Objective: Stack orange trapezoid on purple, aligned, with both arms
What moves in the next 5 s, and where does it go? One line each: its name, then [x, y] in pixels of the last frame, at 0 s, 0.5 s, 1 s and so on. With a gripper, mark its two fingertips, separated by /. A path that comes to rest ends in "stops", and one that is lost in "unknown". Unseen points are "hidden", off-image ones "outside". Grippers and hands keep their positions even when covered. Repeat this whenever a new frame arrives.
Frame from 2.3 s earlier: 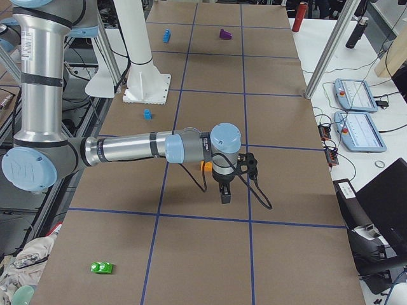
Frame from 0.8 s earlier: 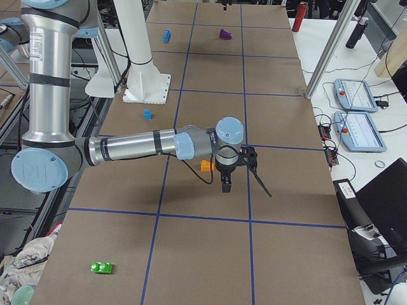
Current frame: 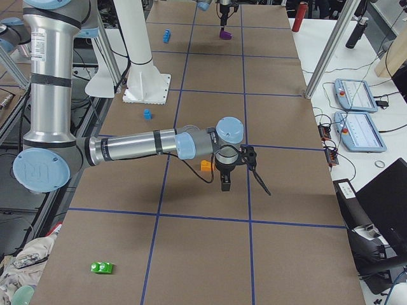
purple trapezoid block: [225, 35] [226, 35] [226, 35] [225, 41] [224, 47] [221, 60] [218, 74] [215, 88] stops
robot's left gripper: [226, 26]/[224, 31] [225, 31]/[223, 36] [225, 33]/[224, 35] [227, 33]/[226, 34] [223, 45]/[222, 47] [215, 67]/[215, 70] [214, 82]/[214, 85] [212, 85]/[212, 89] [211, 87]/[211, 90] [211, 87]/[210, 91] [212, 83]/[210, 91]

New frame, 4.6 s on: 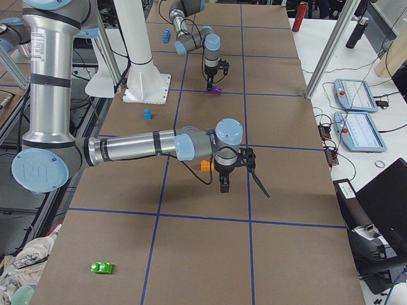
orange trapezoid block: [207, 166] [207, 166] [207, 166] [207, 166] [207, 166] [207, 165] [207, 164] [207, 162] [215, 142] [217, 117] [214, 94]
robot's left gripper: [211, 87]/[210, 91] [213, 81]/[211, 90] [217, 60]/[214, 69] [222, 35]/[217, 42] [224, 25]/[218, 31] stops
robot's right gripper: [221, 170]/[223, 190] [222, 169]/[224, 188] [226, 158]/[229, 177] [226, 147]/[230, 165] [220, 144]/[220, 160] [213, 152]/[212, 168] [207, 159]/[207, 172] [206, 162]/[206, 168] [214, 140]/[214, 145] [220, 106]/[219, 111] [214, 83]/[213, 87]

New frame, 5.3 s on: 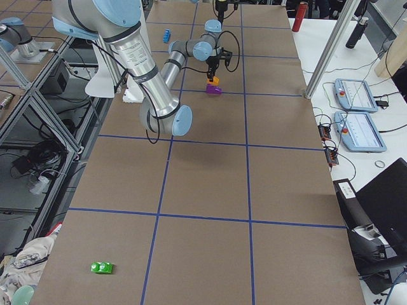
robot's right gripper: [212, 78]/[211, 82] [211, 78]/[209, 82] [211, 81]/[209, 84] [210, 81]/[209, 84] [211, 82]/[209, 85] [211, 82]/[209, 86] [211, 83]/[209, 86] [210, 84]/[208, 87] [210, 86]/[209, 89] [213, 79]/[210, 88] [222, 75]/[218, 84]

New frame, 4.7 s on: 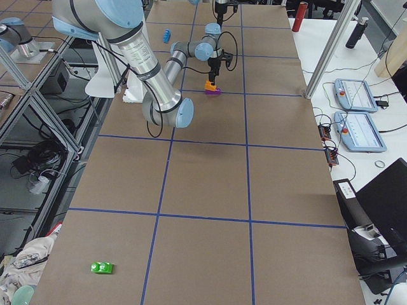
robot's left gripper: [221, 28]/[220, 35] [221, 23]/[218, 30] [229, 7]/[225, 14] outside/[227, 1] outside stops
robot's right gripper: [217, 77]/[213, 86] [226, 72]/[223, 82] [232, 82]/[231, 93] [237, 117]/[242, 131] [230, 161]/[237, 180] [211, 188]/[216, 211] [208, 196]/[212, 219] [214, 195]/[219, 218] [216, 193]/[220, 216] [217, 191]/[221, 214] [217, 191]/[222, 213]

